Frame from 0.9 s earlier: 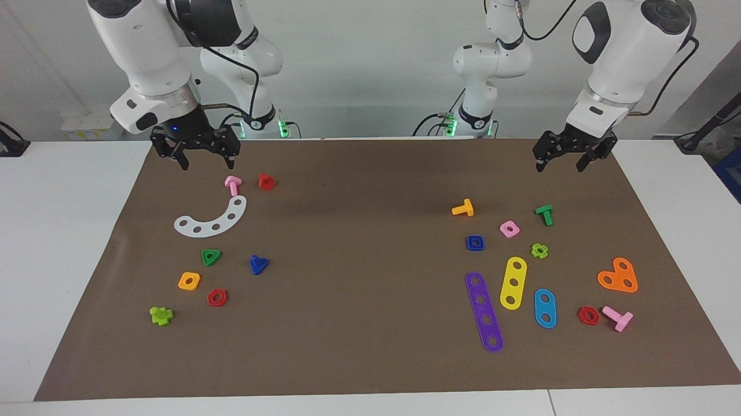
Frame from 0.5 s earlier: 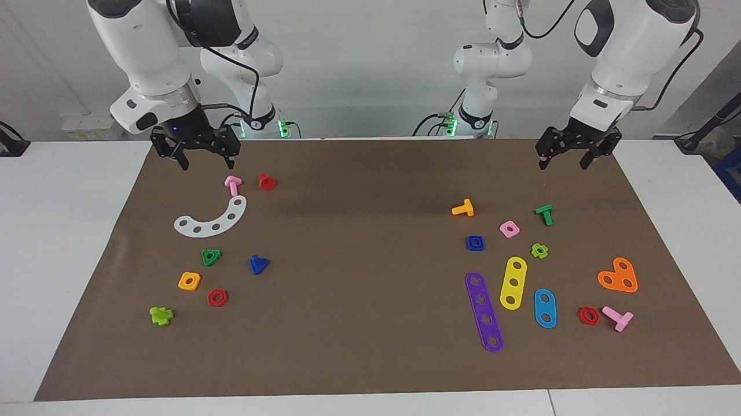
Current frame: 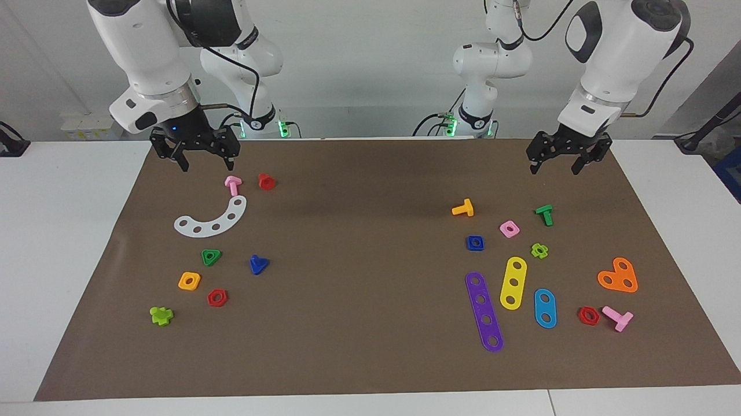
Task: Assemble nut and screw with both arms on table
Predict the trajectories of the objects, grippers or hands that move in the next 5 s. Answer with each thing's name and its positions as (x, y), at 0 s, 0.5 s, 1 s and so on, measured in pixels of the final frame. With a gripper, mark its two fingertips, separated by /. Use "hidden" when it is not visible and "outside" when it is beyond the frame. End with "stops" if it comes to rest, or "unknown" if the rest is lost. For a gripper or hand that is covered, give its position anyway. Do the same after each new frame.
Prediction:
blue triangular-head screw: (258, 265) (258, 265) (258, 265) (258, 265) (258, 265) (258, 265) (288, 254) (339, 236) (367, 227) stops
blue square nut: (475, 243) (475, 243) (475, 243) (475, 243) (475, 243) (477, 245) (483, 246) (485, 250) (474, 251) (442, 244) (409, 231)
robot's left gripper: (538, 169)/(576, 169) (502, 220)/(538, 222) (485, 242)/(518, 244) (462, 246)/(493, 250) (465, 247)/(491, 250) (470, 247)/(485, 249) (473, 249)/(488, 250) (477, 254)/(493, 256) (470, 254)/(486, 256) (434, 248)/(450, 249) (387, 230)/(403, 231)
robot's right gripper: (187, 168)/(229, 167) (193, 194)/(232, 193) (207, 234)/(243, 232) (234, 263)/(265, 260) (243, 266)/(269, 264) (250, 267)/(258, 266) (276, 256)/(283, 256) (337, 235)/(343, 236) (364, 227)/(370, 229) (353, 224)/(378, 232) (312, 208)/(344, 217)

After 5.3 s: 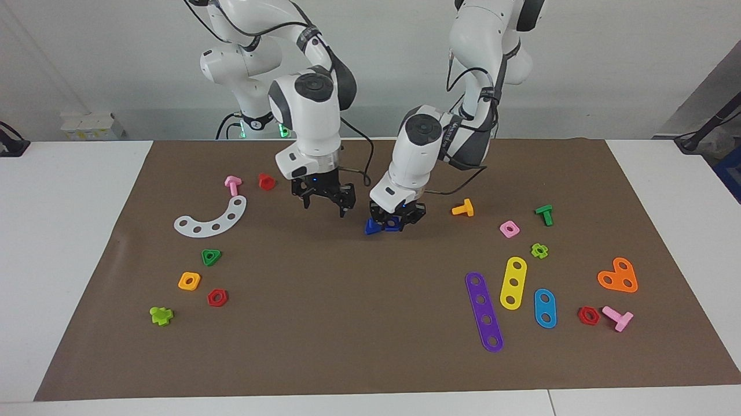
blue square nut: (393, 224) (373, 215) stops
robot's left gripper: (373, 223)/(389, 224) (366, 222)/(381, 223) (364, 224)/(379, 225) (362, 225)/(382, 226) (362, 226)/(393, 227) (419, 238)/(454, 234) (499, 225)/(537, 222) (529, 210)/(565, 207) (548, 192)/(586, 189) (555, 159)/(595, 156) (556, 157)/(596, 154)
robot's right gripper: (276, 202)/(310, 208) (198, 187)/(237, 186) (184, 167)/(226, 166) stops

